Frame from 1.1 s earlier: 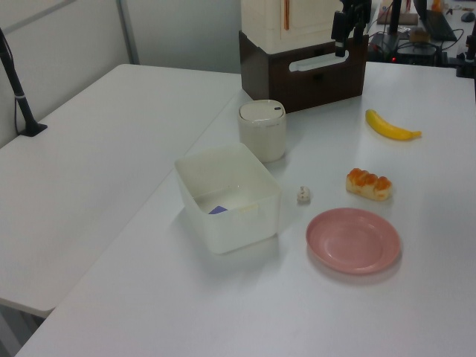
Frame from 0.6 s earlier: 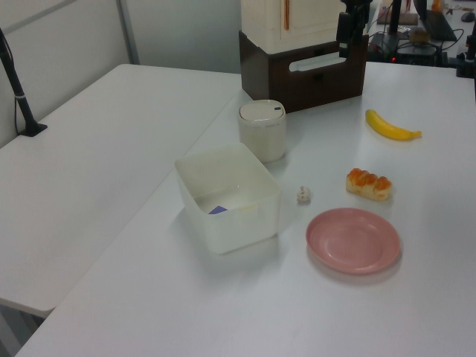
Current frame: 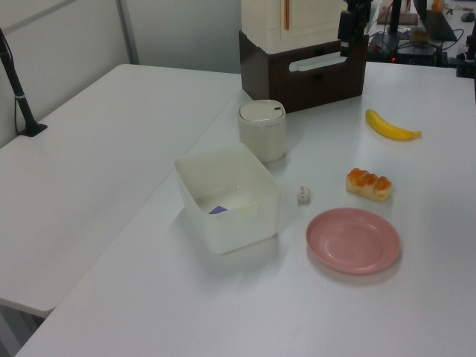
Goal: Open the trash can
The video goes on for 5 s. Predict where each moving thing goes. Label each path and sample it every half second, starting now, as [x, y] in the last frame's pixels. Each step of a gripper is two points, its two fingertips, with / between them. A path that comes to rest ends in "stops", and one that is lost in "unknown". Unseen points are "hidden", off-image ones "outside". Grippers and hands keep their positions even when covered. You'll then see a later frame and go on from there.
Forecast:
gripper: [357, 46]/[345, 58] [356, 49]/[344, 61] [356, 49]/[344, 61] [354, 52]/[345, 63] [317, 58]/[315, 59] [286, 63]/[286, 63] [278, 96]/[278, 96] [278, 100]/[278, 100] [279, 102]/[278, 103] stops

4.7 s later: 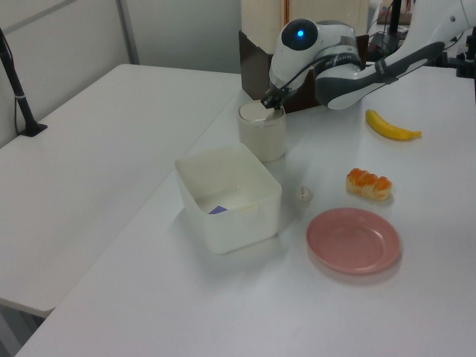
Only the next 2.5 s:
gripper: [278, 104]/[278, 105] [278, 105]/[277, 105] [274, 83]/[273, 83] [306, 74]/[306, 74] [344, 51]/[340, 55] [360, 37]/[344, 50]

